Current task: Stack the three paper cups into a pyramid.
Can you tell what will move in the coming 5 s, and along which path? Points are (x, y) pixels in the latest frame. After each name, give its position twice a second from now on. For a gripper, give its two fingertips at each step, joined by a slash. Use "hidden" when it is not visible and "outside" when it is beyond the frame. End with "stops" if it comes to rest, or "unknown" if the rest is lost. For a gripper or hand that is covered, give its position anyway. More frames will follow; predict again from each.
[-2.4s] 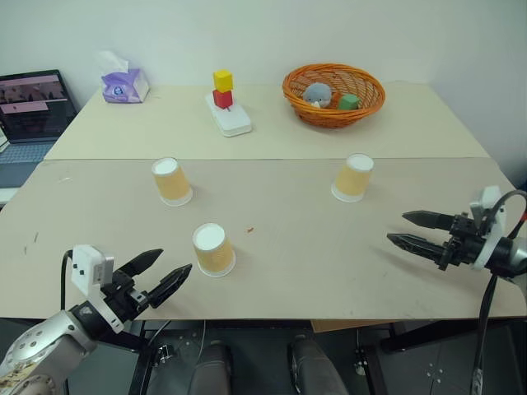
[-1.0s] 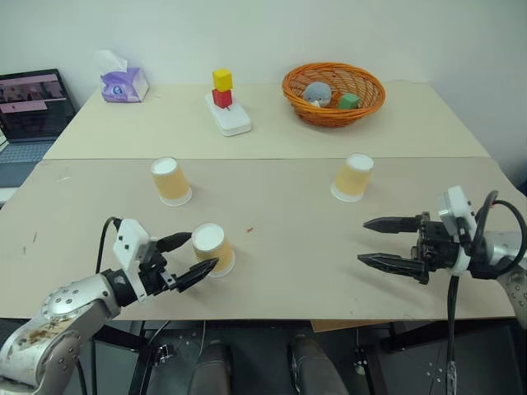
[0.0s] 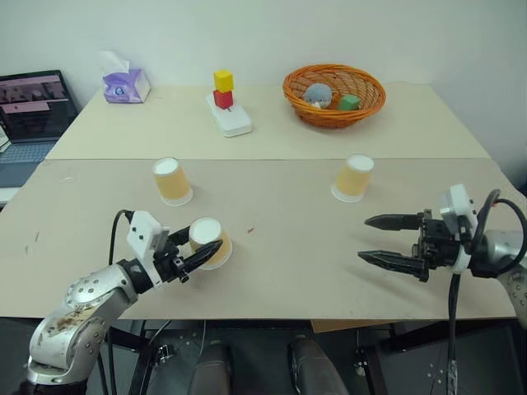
yellow paper cup: (211, 244) (233, 235) (261, 227) (280, 222) (282, 221) (284, 221) (288, 223) (293, 223) (295, 223) stops
yellow paper cup: (172, 182) (173, 182) (174, 181) (175, 181) (175, 181) (175, 181) hidden (184, 179) stops
yellow paper cup: (352, 178) (353, 178) (354, 179) (354, 179) (354, 179) (354, 179) (356, 180) (363, 182) (365, 182) stops
left gripper: (197, 228)/(223, 240) (222, 218)/(244, 234) (253, 208)/(271, 228) (273, 202)/(289, 224) (276, 197)/(293, 219) (279, 176)/(298, 203) (231, 149)/(261, 169) (189, 170)/(224, 178) (156, 154)/(191, 152) (158, 151)/(193, 147) (163, 158)/(196, 153)
right gripper: (364, 221)/(357, 253) (366, 221)/(360, 254) (370, 222)/(362, 256) (369, 222)/(362, 258) (368, 222)/(360, 258) (369, 221)/(362, 256) (364, 219)/(358, 254) (351, 198)/(339, 234) (351, 198)/(338, 233) (358, 197)/(344, 231) (360, 198)/(346, 232)

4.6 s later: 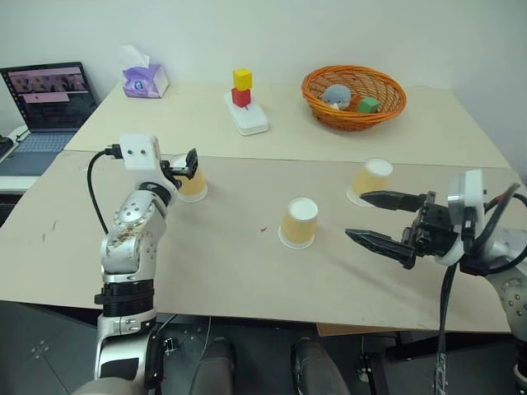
yellow paper cup: (188, 179) (188, 179) (188, 177) (196, 174) (222, 187) (248, 201) (257, 208) (264, 211) (262, 218) stops
left gripper: (161, 152)/(195, 148) (163, 160)/(197, 155) (170, 164)/(200, 160) (181, 160)/(208, 158) (208, 168)/(232, 177) (236, 175)/(257, 197) (248, 183)/(267, 205) (256, 187)/(275, 208) (261, 183)/(278, 208) (251, 116)/(274, 140) (263, 195)/(273, 233)
right gripper: (359, 196)/(345, 230) (361, 198)/(346, 232) (362, 197)/(347, 232) (363, 198)/(348, 232) (364, 198)/(349, 233) (366, 198)/(351, 233) (367, 198)/(352, 233) (370, 198)/(353, 232) (371, 198)/(354, 233) (394, 188)/(368, 212) (409, 178)/(379, 195)

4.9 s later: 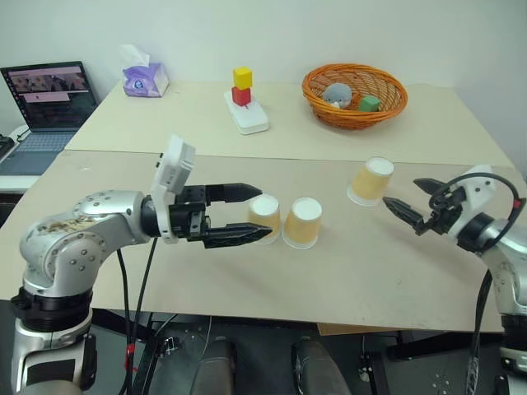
yellow paper cup: (301, 223) (299, 223) (297, 222) (294, 222) stops
yellow paper cup: (262, 219) (260, 219) (258, 219) stops
yellow paper cup: (369, 182) (366, 180) (365, 178) (363, 176) (358, 173) (327, 174) (296, 176) (278, 177) (271, 181) (272, 189) (276, 191)
left gripper: (263, 193)/(273, 230) (263, 207)/(273, 244) (250, 209)/(262, 244) (237, 211)/(251, 243) (213, 216)/(231, 244) (220, 224)/(235, 254) (226, 233)/(240, 264) (232, 234)/(245, 265) (234, 233)/(247, 264) (233, 230)/(247, 260) (232, 222)/(247, 251)
right gripper: (413, 181)/(382, 198) (397, 165)/(369, 181) (391, 161)/(364, 176) (385, 157)/(359, 170) (376, 152)/(353, 165) (342, 149)/(323, 168) (307, 145)/(293, 171) (287, 143)/(274, 172) (278, 147)/(266, 176) (275, 152)/(265, 184) (310, 131)/(307, 163)

